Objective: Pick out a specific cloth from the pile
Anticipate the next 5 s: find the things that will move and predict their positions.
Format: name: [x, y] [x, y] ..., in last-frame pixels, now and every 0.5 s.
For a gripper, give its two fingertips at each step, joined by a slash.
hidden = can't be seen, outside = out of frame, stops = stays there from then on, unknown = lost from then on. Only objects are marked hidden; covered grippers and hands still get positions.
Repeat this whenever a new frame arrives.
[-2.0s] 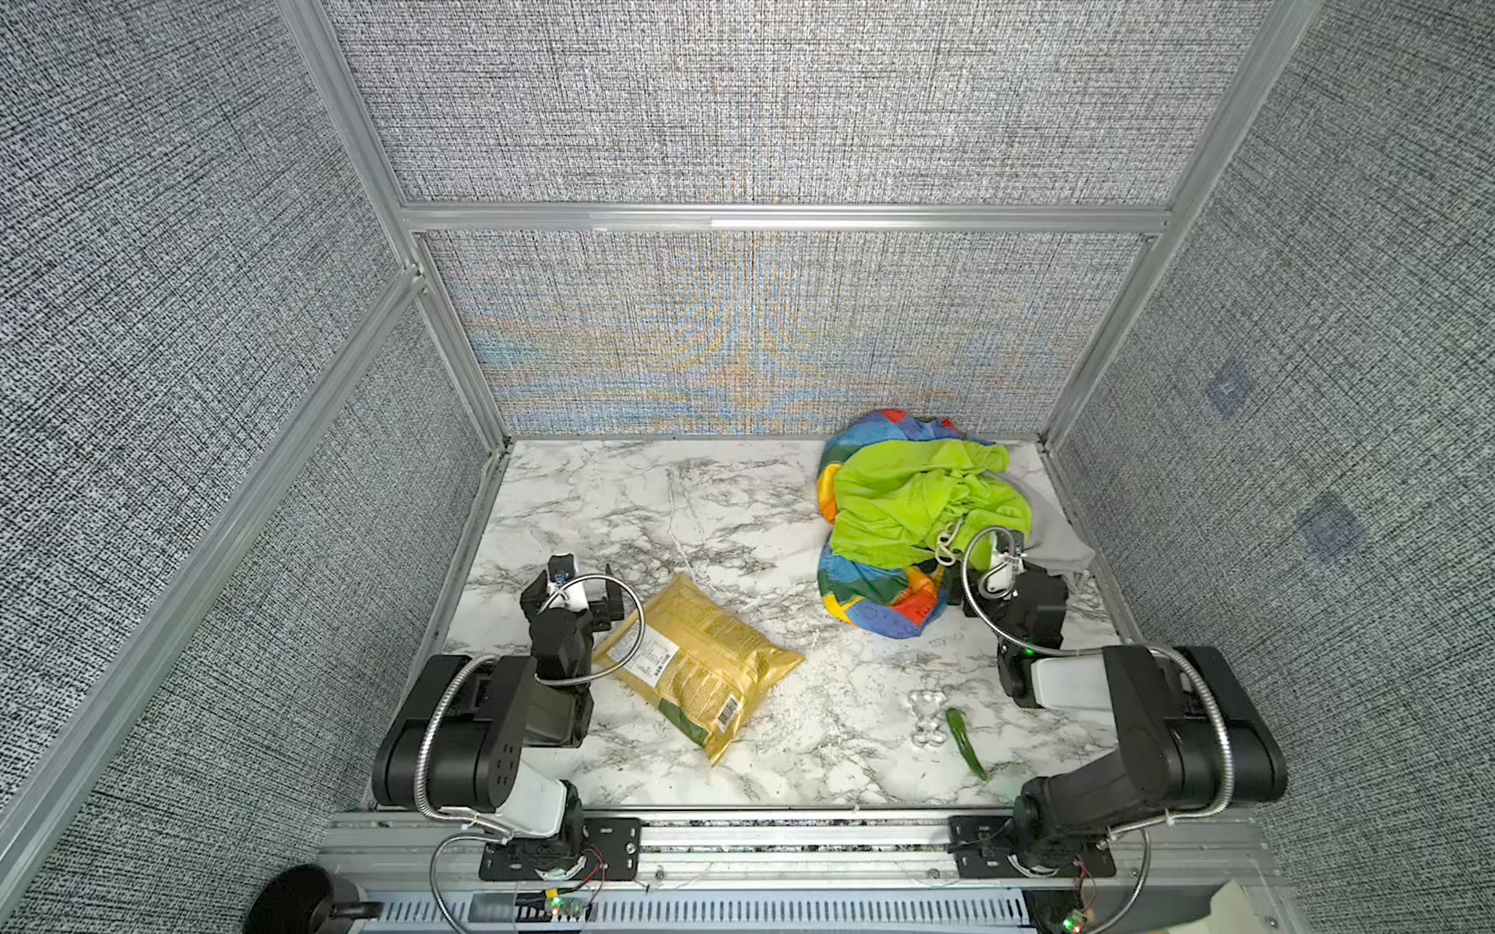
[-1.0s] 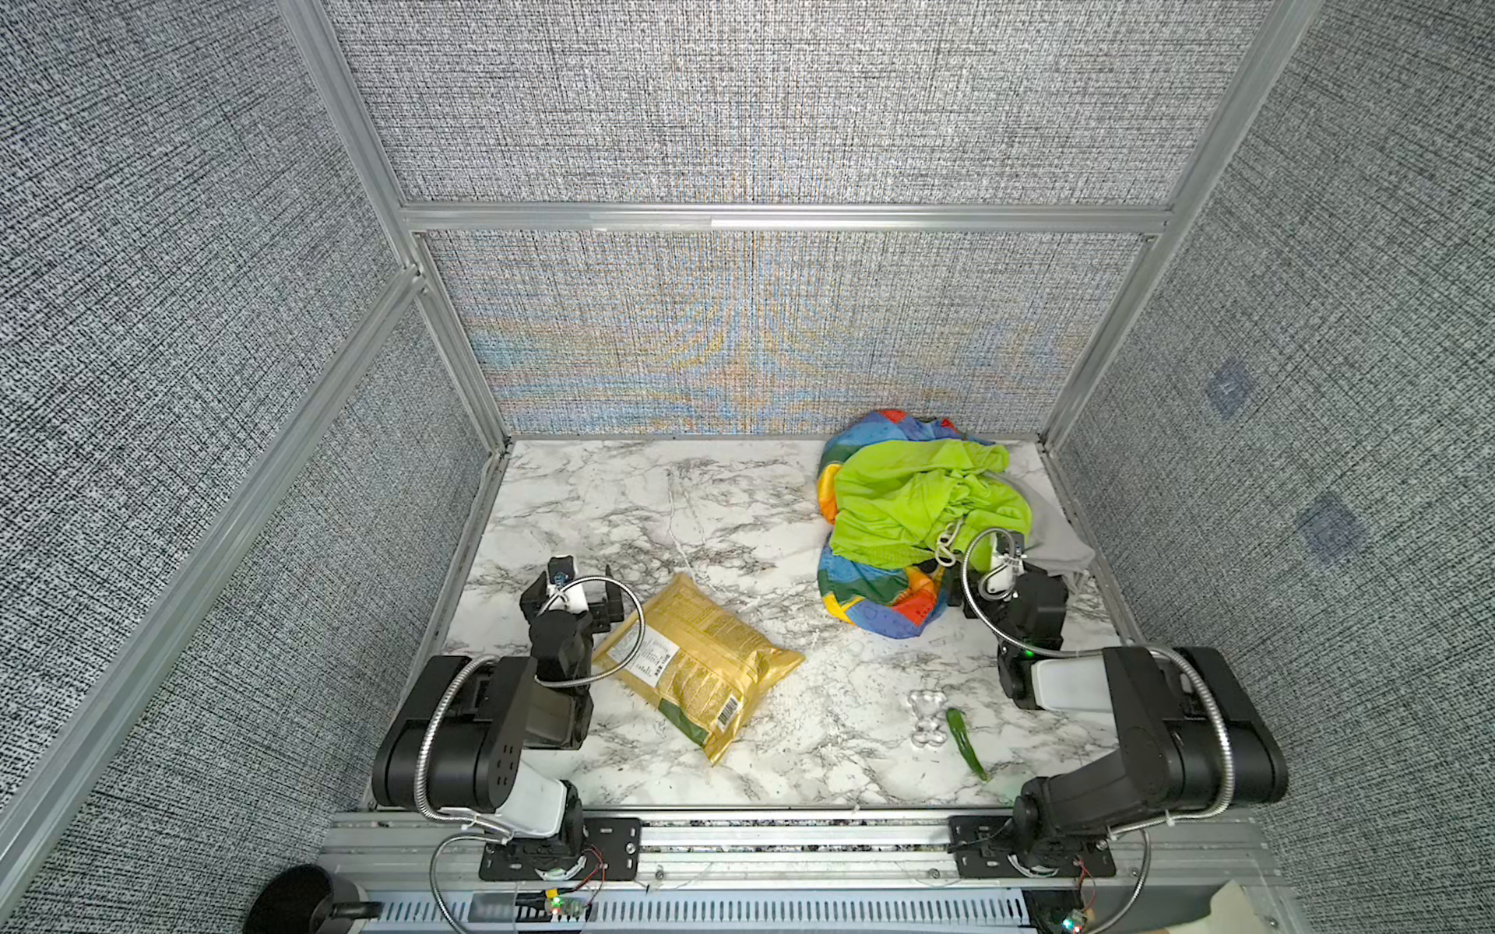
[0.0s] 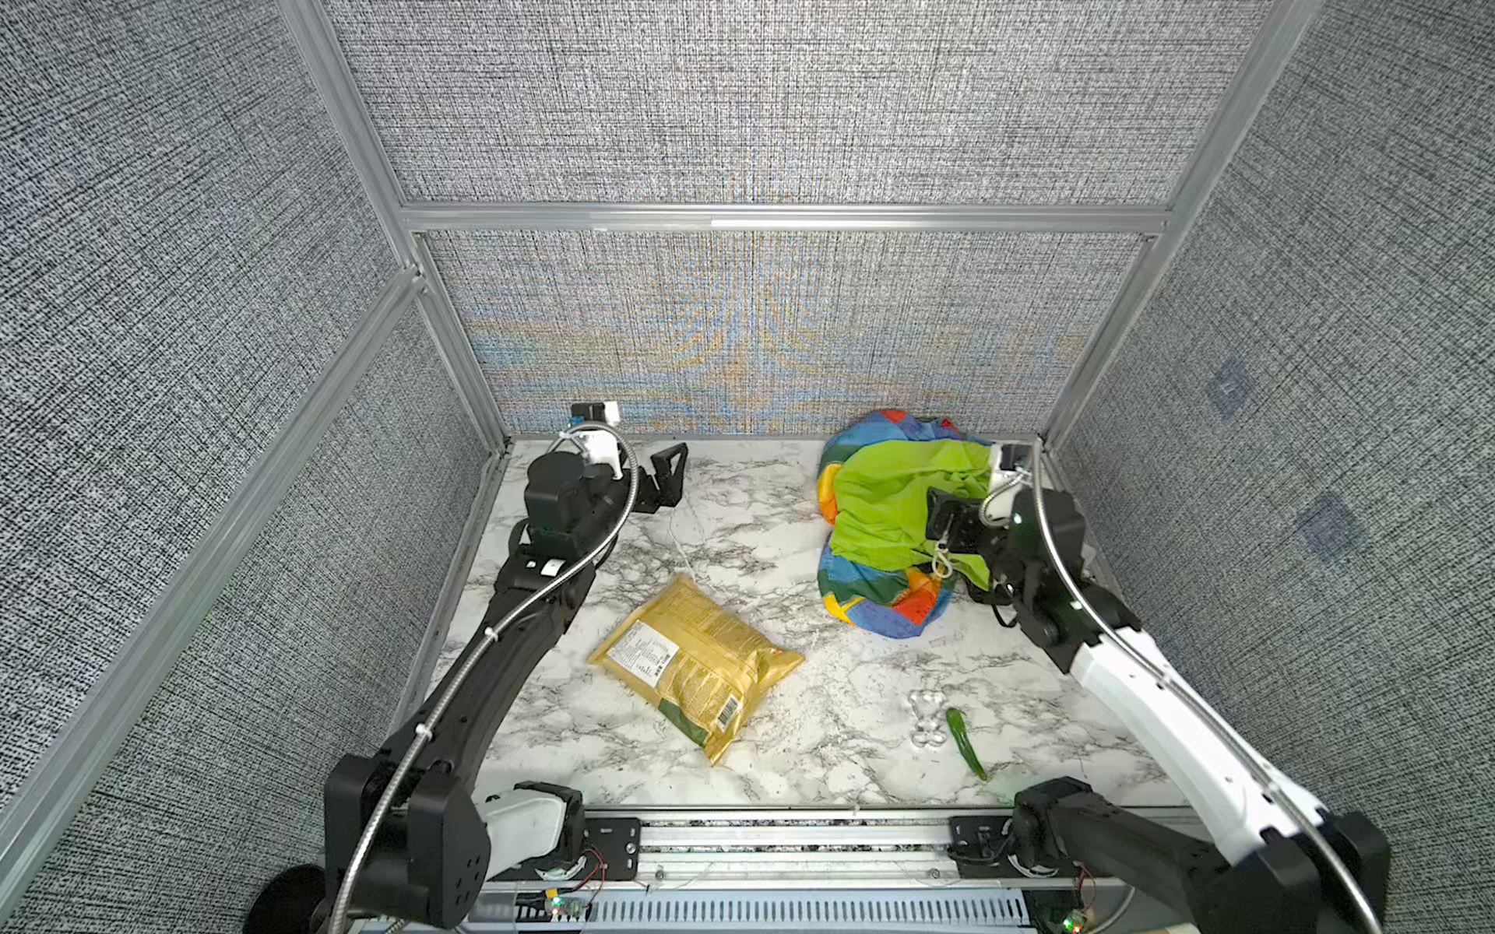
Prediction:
rainbow striped cloth: [888, 523] [888, 523] [886, 523] [885, 523] [879, 521] [858, 513] [869, 517] stops
lime green cloth: [925, 504] [927, 507] [954, 500] [960, 506] [948, 507] [920, 503] [932, 506] stops
robot's left gripper: [629, 443]/[683, 447] [677, 472]/[723, 488] [678, 473]/[724, 489] [682, 477]/[728, 492] [687, 481]/[733, 495] [688, 482]/[734, 496] [688, 483]/[735, 498] [693, 480]/[738, 498] stops
robot's right gripper: [930, 490]/[993, 494] [913, 501]/[956, 510] [1007, 474]/[1011, 475] [1008, 517]/[1034, 527] [947, 512]/[1002, 522] [926, 520]/[952, 525] [951, 517]/[995, 522] [907, 485]/[963, 485] [817, 526]/[860, 520] [807, 572]/[842, 567] [827, 572]/[833, 571]

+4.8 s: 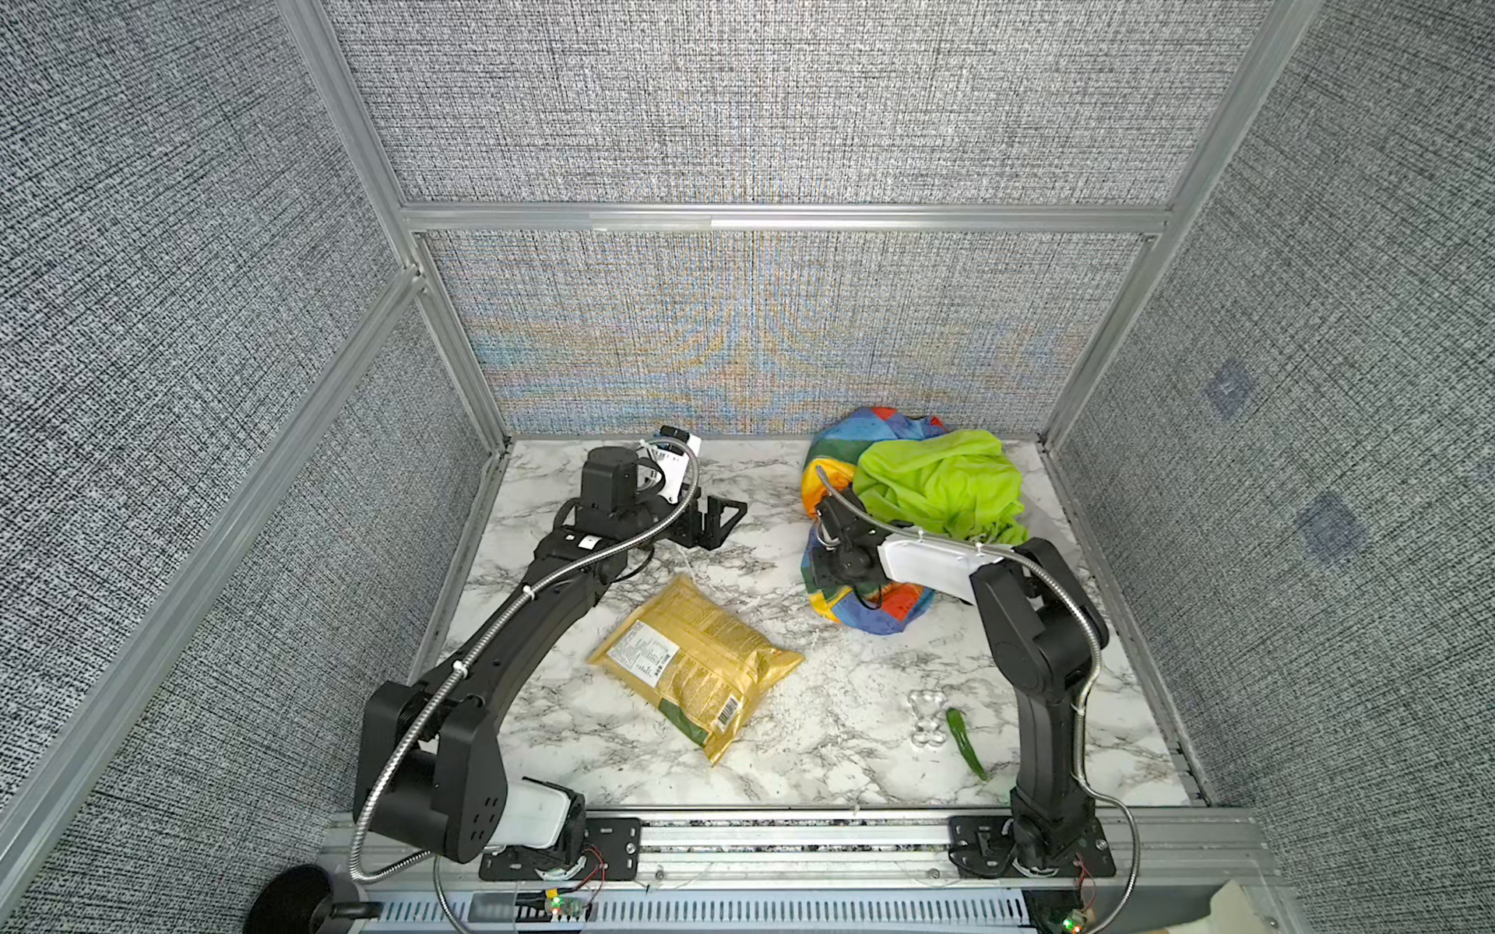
rainbow striped cloth: [871, 518] [870, 513] [868, 499] [867, 486] [863, 484] [849, 483] [837, 477] [826, 497] [811, 526] stops
black cloth: [967, 567] [967, 567] [967, 569] [967, 572] [961, 576] [947, 577] [937, 577] [929, 576] [921, 572] stops
robot's left gripper: [700, 489]/[743, 505] [700, 489]/[743, 506] [700, 490]/[743, 506] [701, 490]/[744, 507] [705, 492]/[746, 510] [736, 502]/[767, 529] [734, 498]/[766, 530] [738, 498]/[767, 541] [752, 501]/[782, 540] [780, 518]/[803, 553] [802, 536]/[803, 539]
robot's right gripper: [815, 574]/[842, 570] [831, 566]/[833, 566] [828, 521]/[830, 521] [846, 469]/[849, 469] [876, 421]/[879, 421] [871, 385]/[873, 385] [879, 335]/[881, 335] [854, 345]/[855, 345] [812, 410]/[812, 409] [802, 414]/[802, 414] [799, 424]/[800, 424]

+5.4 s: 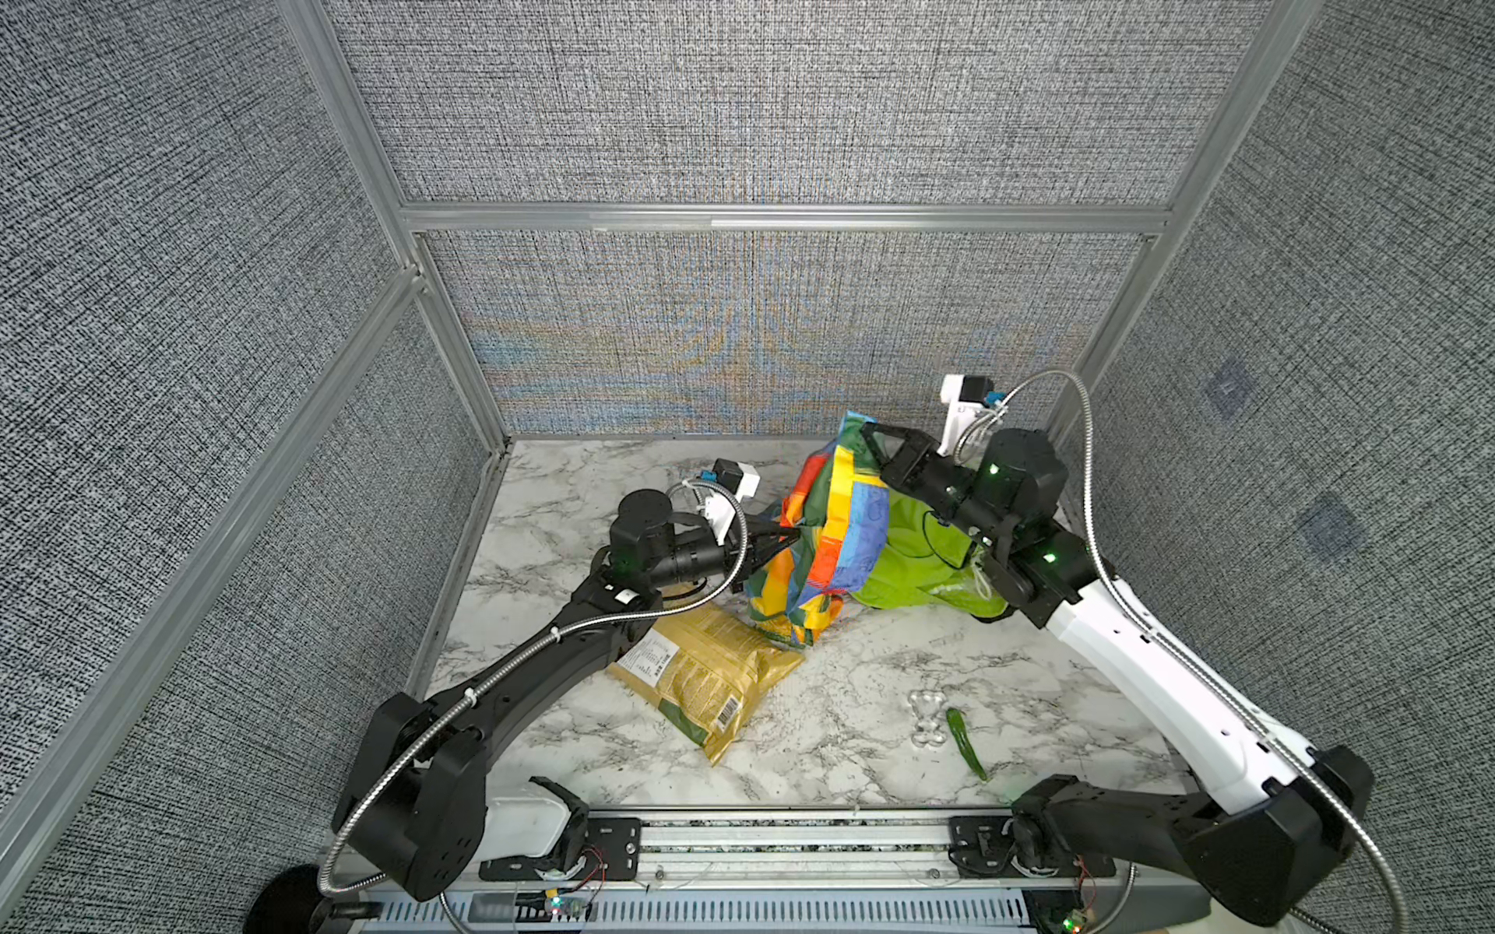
rainbow striped cloth: [822, 535] [809, 518] [781, 482] [680, 416] [562, 350] [583, 379] [632, 428] [642, 472] [658, 508] [659, 522] [658, 525]
robot's left gripper: [797, 532]/[797, 533] [784, 519]/[784, 520] [762, 431]/[762, 431] [645, 295]/[646, 295] [532, 209]/[532, 209] [563, 253]/[564, 253] [597, 310]/[597, 310] [635, 373]/[636, 374] [651, 459]/[652, 459] [688, 498]/[689, 498] [689, 514]/[702, 512]
robot's right gripper: [863, 427]/[866, 429] [893, 479]/[940, 491] [919, 528]/[974, 518] [908, 545]/[961, 527] [909, 553]/[961, 534] [906, 558]/[958, 540] [905, 559]/[956, 542] [902, 563]/[953, 547] [896, 568]/[946, 553] stops

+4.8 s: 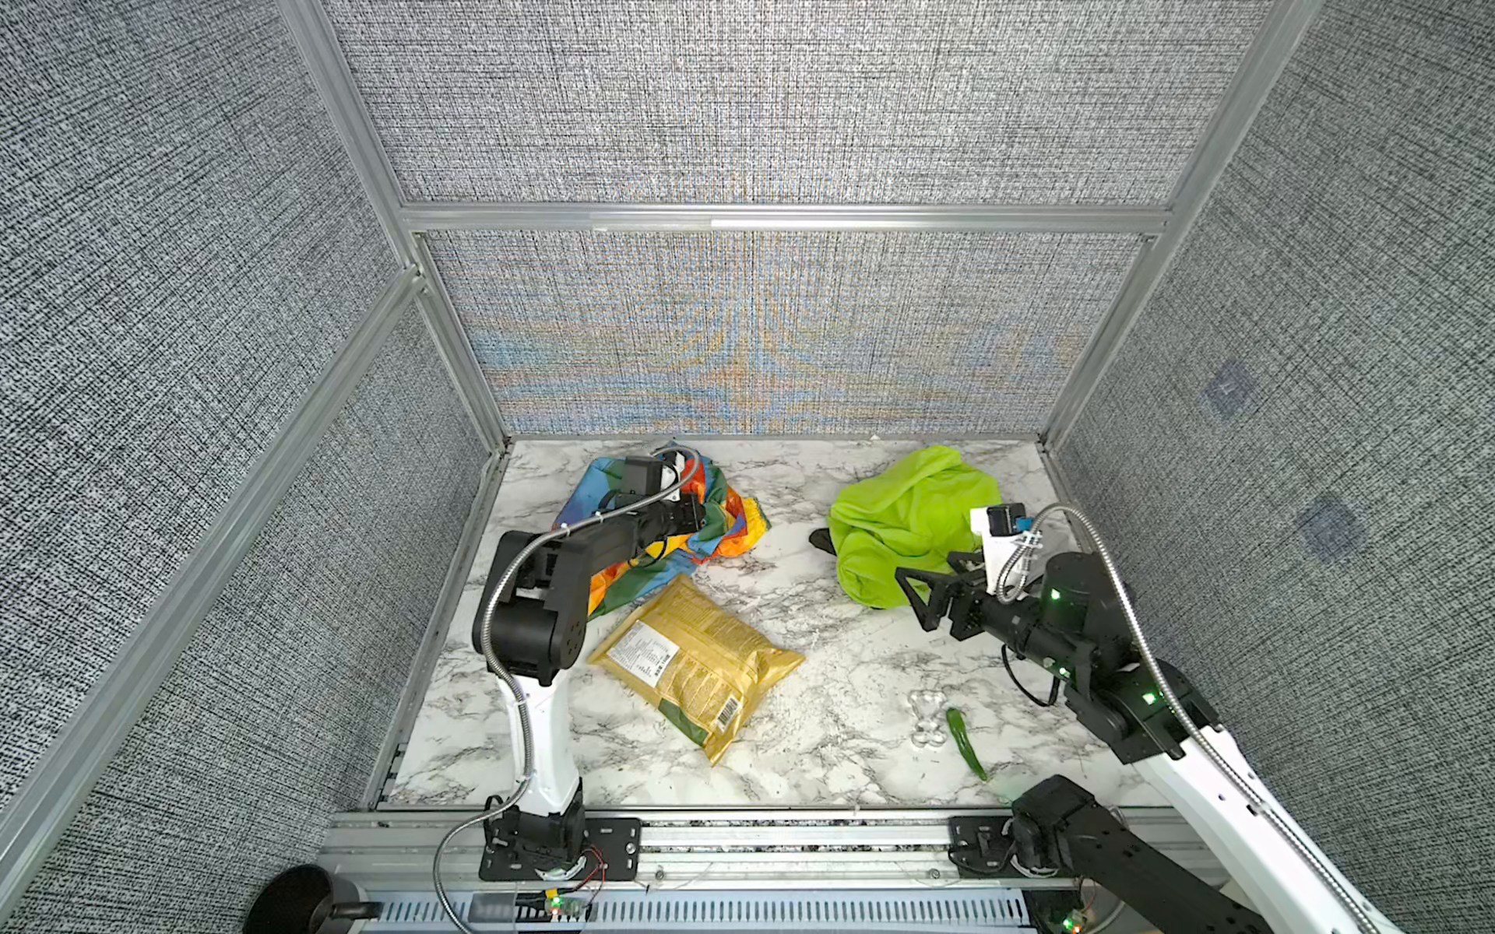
rainbow striped cloth: [659, 523] [656, 528] [649, 528] [648, 526] [630, 519] [596, 507] [625, 509] stops
robot's left gripper: [695, 507]/[699, 507] [672, 474]/[700, 473] [556, 500]/[603, 482] [550, 538]/[590, 514] [557, 491]/[558, 490] [602, 447]/[603, 447] [674, 498]/[674, 498] [672, 502]/[686, 502] [657, 462]/[688, 460] [612, 488]/[669, 486] [570, 588]/[629, 578]
robot's right gripper: [897, 572]/[947, 557] [899, 572]/[949, 558] [903, 576]/[954, 562] [906, 576]/[958, 562] [906, 574]/[958, 560] [900, 574]/[951, 562] [900, 575]/[951, 563] [903, 579]/[953, 566] [906, 579]/[957, 565] [915, 580]/[970, 565] [938, 571]/[1004, 569]

